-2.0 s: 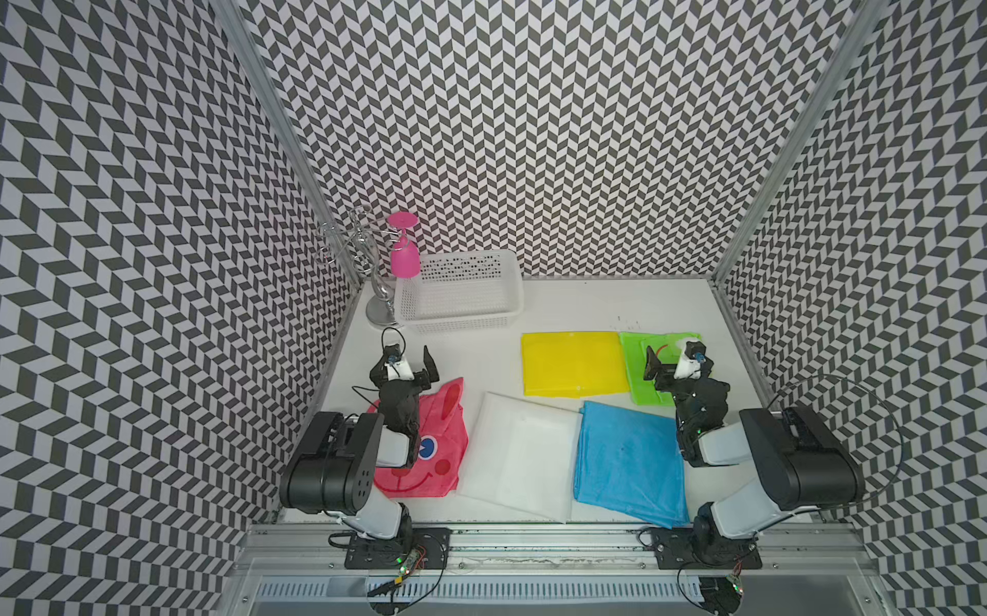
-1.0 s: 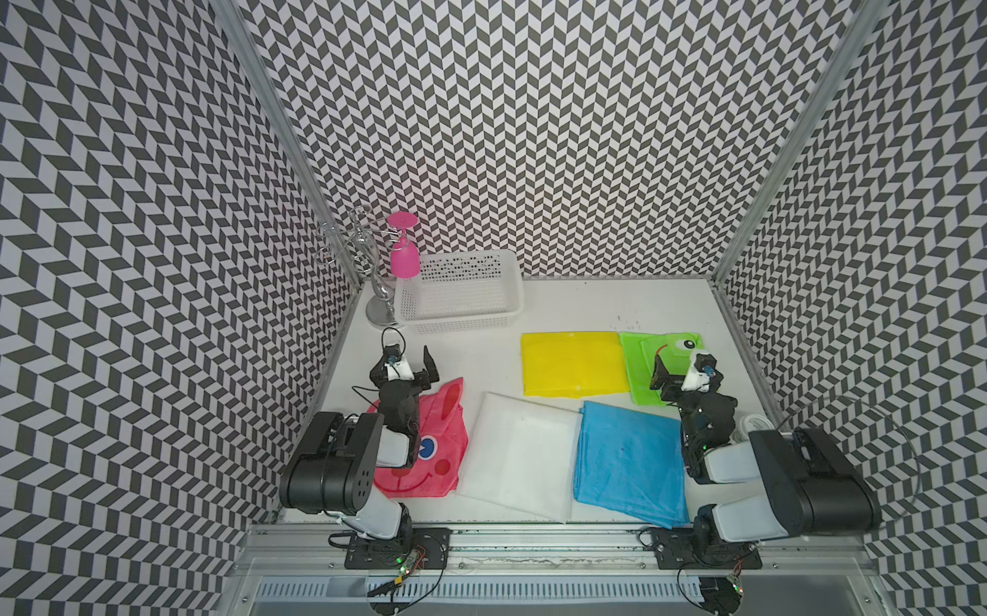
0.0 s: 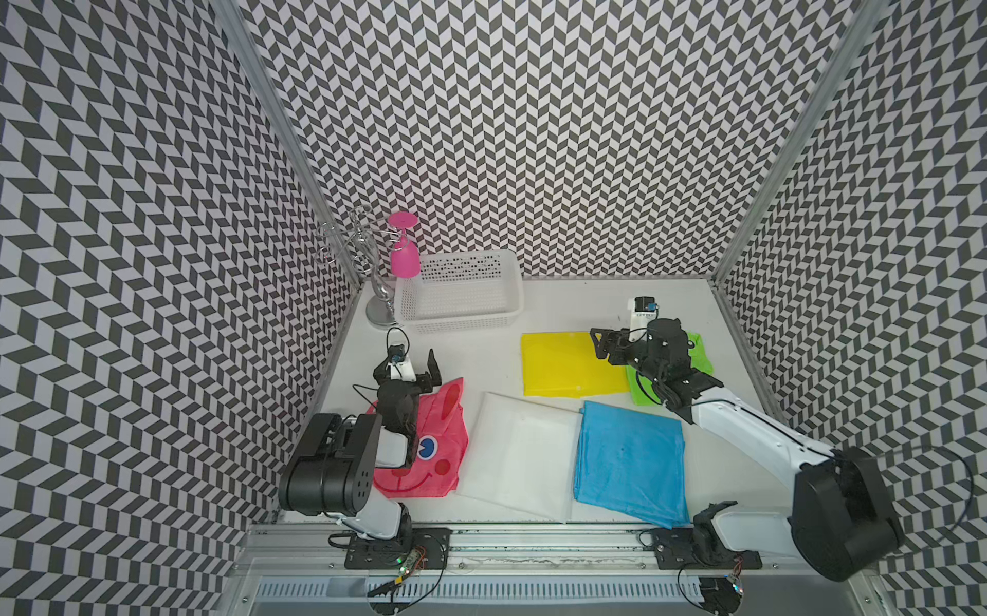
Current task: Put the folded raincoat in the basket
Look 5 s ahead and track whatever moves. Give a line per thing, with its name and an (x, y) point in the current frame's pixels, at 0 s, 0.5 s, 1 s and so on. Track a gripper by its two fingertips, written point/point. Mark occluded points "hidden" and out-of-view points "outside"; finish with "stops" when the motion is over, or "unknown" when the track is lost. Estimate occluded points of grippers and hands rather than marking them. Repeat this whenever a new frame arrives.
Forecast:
yellow folded raincoat: (574, 363) (574, 363) (553, 360) (546, 360) (547, 361) (549, 362) (542, 341) (517, 298) (475, 286) (477, 296) (532, 311)
white plastic basket: (460, 290) (460, 290) (460, 290) (460, 290) (460, 290) (460, 290) (460, 290) (460, 290) (460, 290) (461, 288) (503, 303)
robot's left gripper: (392, 355)/(431, 351) (457, 320)/(490, 334) (479, 336)/(509, 353) (481, 345)/(509, 363) (491, 366)/(511, 375) (508, 375)/(508, 376) (509, 352)/(509, 352) (461, 302)/(461, 302) (438, 298)/(438, 298) (440, 310)/(441, 310) (502, 325)/(502, 326)
robot's right gripper: (594, 330)/(623, 331) (594, 371)/(621, 375) (574, 373)/(598, 375) (580, 365)/(604, 369) (581, 374)/(597, 379) (584, 381)/(585, 382) (587, 354)/(588, 354) (551, 304)/(552, 304) (507, 283)/(508, 283) (503, 296)/(504, 297) (560, 314)/(561, 315)

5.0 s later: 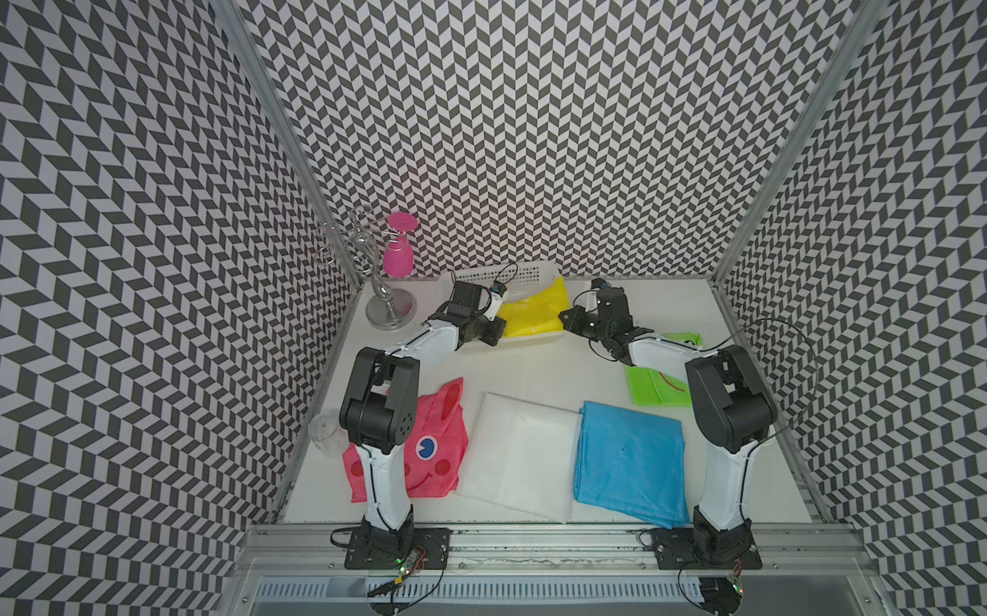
yellow folded raincoat: (532, 311) (555, 328) (515, 302) (523, 323) (529, 330) stops
white plastic basket: (503, 303) (534, 323) stops
robot's left gripper: (502, 325)/(502, 326) (523, 335)/(524, 335) (482, 314)/(483, 314) (489, 332)/(490, 332) (492, 334)/(492, 334) (486, 325)/(497, 328) (492, 298)/(505, 305) (458, 325)/(472, 329) (444, 342)/(458, 346) stops
robot's right gripper: (560, 314)/(561, 315) (587, 328)/(588, 329) (558, 299)/(559, 299) (564, 321)/(565, 321) (567, 330)/(569, 330) (562, 329)/(576, 331) (545, 313)/(561, 312) (534, 325)/(549, 323) (488, 319)/(495, 318) (493, 329)/(499, 329) (516, 304)/(526, 306)

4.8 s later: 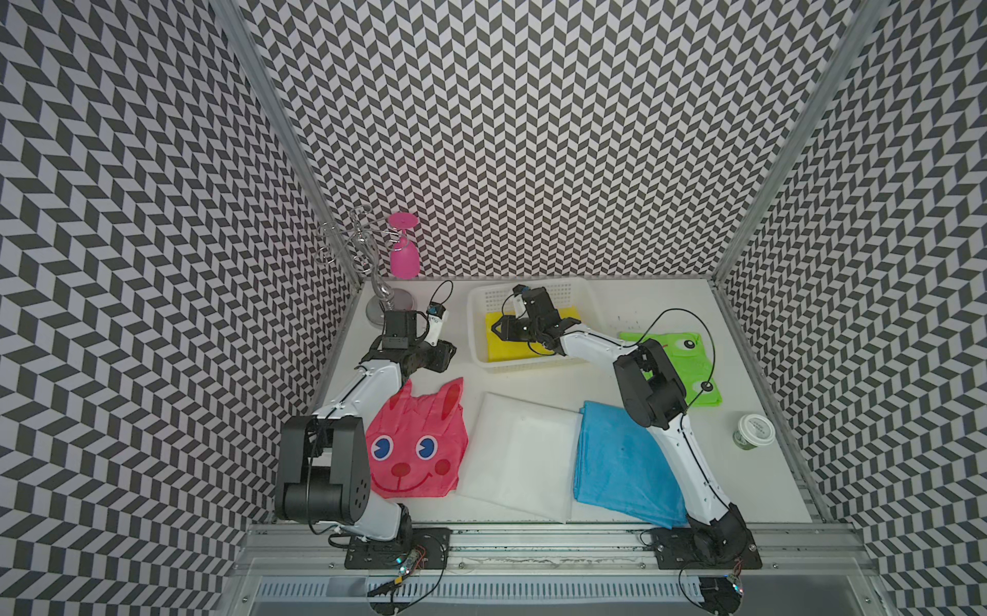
white folded raincoat: (521, 454) (521, 454) (521, 454) (521, 454) (521, 454) (521, 451) (521, 440) (521, 434) stops
robot's left gripper: (439, 345)/(455, 350) (439, 344)/(455, 350) (438, 343)/(454, 350) (440, 345)/(457, 354) (448, 350)/(471, 372) (473, 386)/(483, 423) (490, 403)/(488, 445) (500, 418)/(491, 460) (498, 424)/(487, 465) (493, 420)/(482, 460) (493, 418)/(482, 458)
robot's right gripper: (494, 325)/(503, 326) (549, 299)/(561, 301) (551, 315)/(563, 315) (557, 296)/(573, 295) (539, 382)/(552, 362) (548, 460)/(545, 430) (550, 438)/(550, 409) (548, 461)/(542, 428) (572, 492)/(557, 461) (577, 479)/(563, 447) (574, 474)/(561, 443)

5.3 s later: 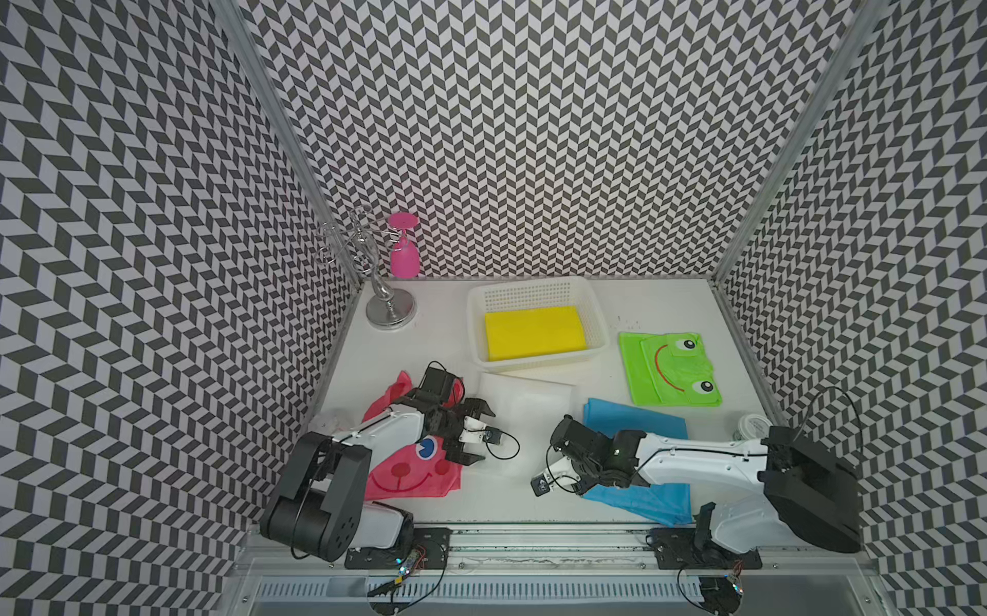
robot's left gripper: (492, 416)/(482, 456) (492, 414)/(482, 454) (513, 420)/(499, 464) (535, 432)/(520, 475) (533, 442)/(531, 450) (534, 440)/(534, 442) (543, 414)/(530, 457) (512, 385)/(514, 425) (492, 396)/(499, 433) (497, 407)/(502, 443) (498, 407)/(505, 443)
robot's right gripper: (571, 475)/(557, 445) (564, 472)/(561, 466) (551, 451)/(550, 449) (550, 441)/(550, 439) (551, 450)/(549, 436) (568, 481)/(556, 436) (576, 469)/(563, 428) (549, 411)/(574, 374) (553, 439)/(576, 444) (534, 440)/(558, 447) (549, 453)/(567, 462)

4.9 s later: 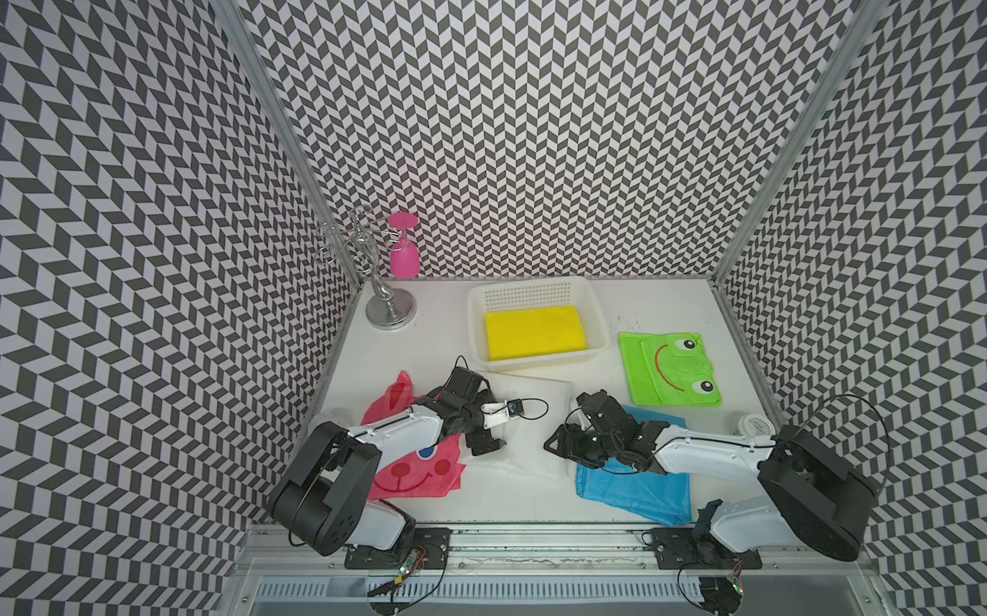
white folded raincoat: (521, 425) (523, 422) (520, 416) (517, 404) (517, 395) (520, 391) (528, 381) (529, 340) (540, 297) (544, 298) (544, 308)
robot's left gripper: (496, 407)/(502, 443) (500, 406)/(506, 442) (493, 397)/(499, 436) (505, 411)/(501, 456) (510, 411)/(512, 454) (507, 412)/(510, 430) (503, 385)/(504, 388) (502, 327)/(503, 330) (509, 282)/(510, 285) stops
robot's right gripper: (544, 447)/(564, 455) (547, 453)/(563, 464) (553, 445)/(554, 446) (552, 417)/(553, 418) (548, 405)/(549, 406) (549, 399)/(550, 401) (555, 384)/(555, 385) (559, 331)/(558, 333) (560, 289)/(560, 290) stops

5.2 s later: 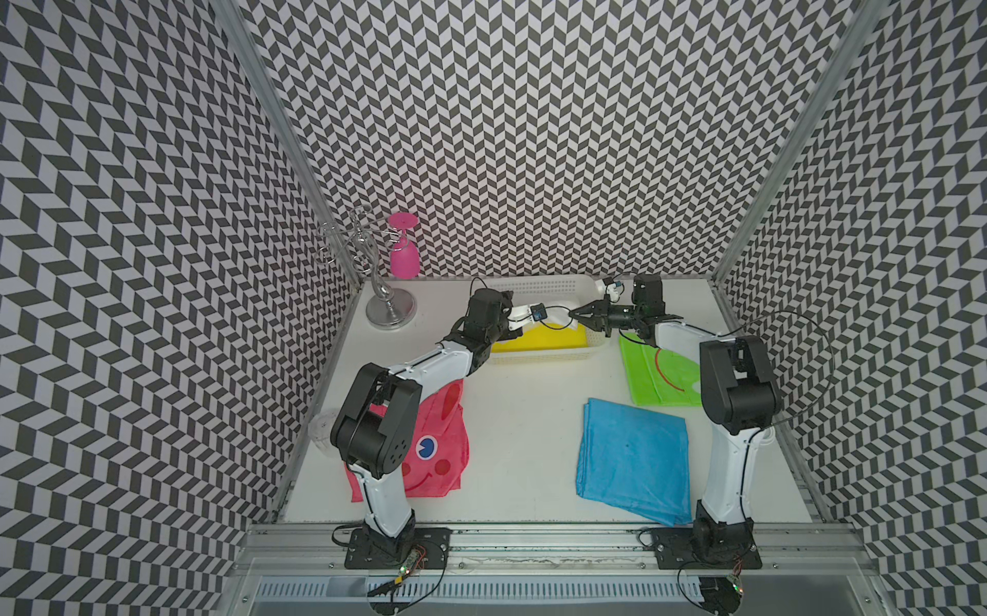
pink rabbit-face raincoat: (412, 444) (412, 444) (412, 444) (412, 444) (412, 444) (412, 444) (412, 444) (412, 444) (414, 444) (422, 444) (433, 433)
robot's left gripper: (508, 291)/(517, 315) (506, 298)/(517, 332) (509, 298)/(519, 313) (509, 331)/(514, 341) (503, 328)/(508, 340) (469, 287)/(484, 307) (412, 347)/(436, 358) (404, 383)/(428, 391) (407, 389)/(430, 396) (419, 378)/(440, 390) (413, 367)/(428, 389)
robot's right gripper: (571, 313)/(571, 313) (574, 315)/(581, 325) (556, 299)/(567, 302) (556, 340)/(561, 340) (561, 344)/(568, 345) (547, 317)/(564, 310) (499, 472)/(491, 440) (470, 490)/(452, 467) (445, 478)/(436, 467) (469, 481)/(468, 480) (469, 447)/(468, 446)

